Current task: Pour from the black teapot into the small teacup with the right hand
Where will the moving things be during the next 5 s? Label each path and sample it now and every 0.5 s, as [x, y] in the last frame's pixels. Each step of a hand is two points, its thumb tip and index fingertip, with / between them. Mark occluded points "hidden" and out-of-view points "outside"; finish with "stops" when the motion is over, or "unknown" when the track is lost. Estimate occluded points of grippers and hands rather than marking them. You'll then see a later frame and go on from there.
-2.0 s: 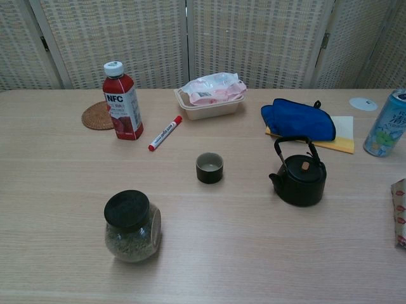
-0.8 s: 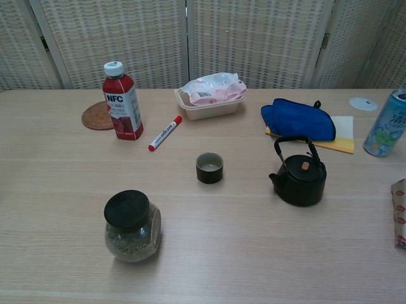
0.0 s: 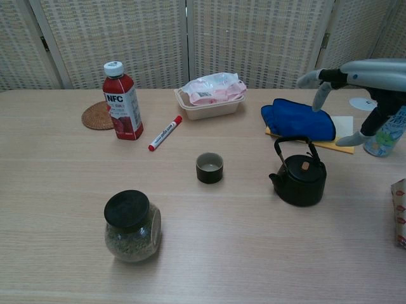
black teapot: [299, 175] [299, 175] [299, 175] [301, 177] [306, 182] [309, 188] stops
right robot hand: [337, 144]/[315, 110] [302, 148]/[289, 122] [290, 156]/[280, 134] [288, 161]/[283, 142] [301, 164]/[297, 148] [336, 182]/[323, 160] [350, 199]/[334, 175] [351, 218]/[341, 193] [342, 224]/[336, 193] [327, 226]/[335, 195] [328, 230]/[336, 200]

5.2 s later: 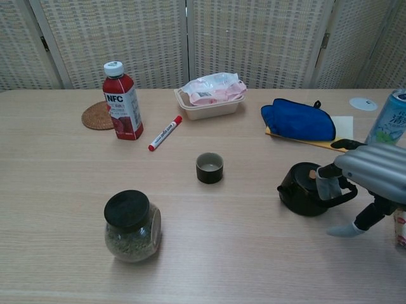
black teapot: [310, 189] [310, 189] [311, 190] [312, 191] [318, 189] [322, 180] [302, 158] [277, 137] [252, 124] [236, 125] [232, 125]
right robot hand: [328, 232]/[336, 202] [331, 241]/[344, 210] [336, 250]/[354, 221] [329, 229]/[357, 205] [310, 198]/[342, 175] [295, 171]/[332, 151] [273, 142]/[307, 128] [248, 117]/[277, 108] [222, 110]/[248, 100] [203, 117]/[227, 106] [197, 122]/[219, 109]

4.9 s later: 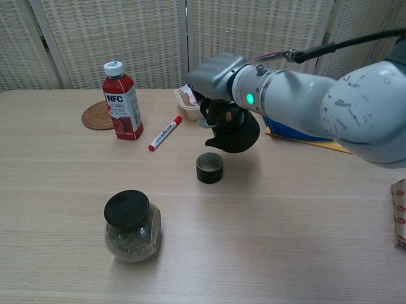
black teapot: [232, 125] [230, 124] [230, 122] [233, 118] [234, 116] [234, 116] [233, 119] [235, 123] [250, 128] [280, 133] [283, 144]
right robot hand: [197, 121]/[219, 109] [195, 125]/[216, 111] [197, 125]/[216, 111] [200, 123]/[219, 109] [203, 122]/[221, 108] [202, 122]/[221, 108] [201, 123]/[220, 109] [200, 123]/[223, 109] [217, 118]/[241, 107] [252, 117]/[277, 108] [264, 129]/[286, 117]

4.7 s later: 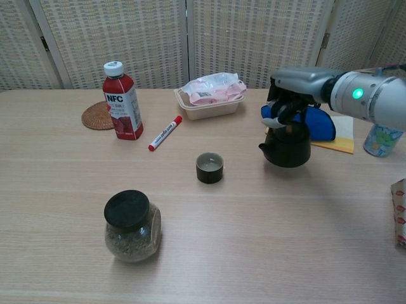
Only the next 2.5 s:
black teapot: [286, 137] [281, 149] [279, 151] stops
right robot hand: [262, 120]/[287, 112] [266, 134]/[285, 120] [271, 146]/[288, 128] [275, 152]/[287, 132] [278, 145]/[265, 109] [369, 122]/[341, 69]

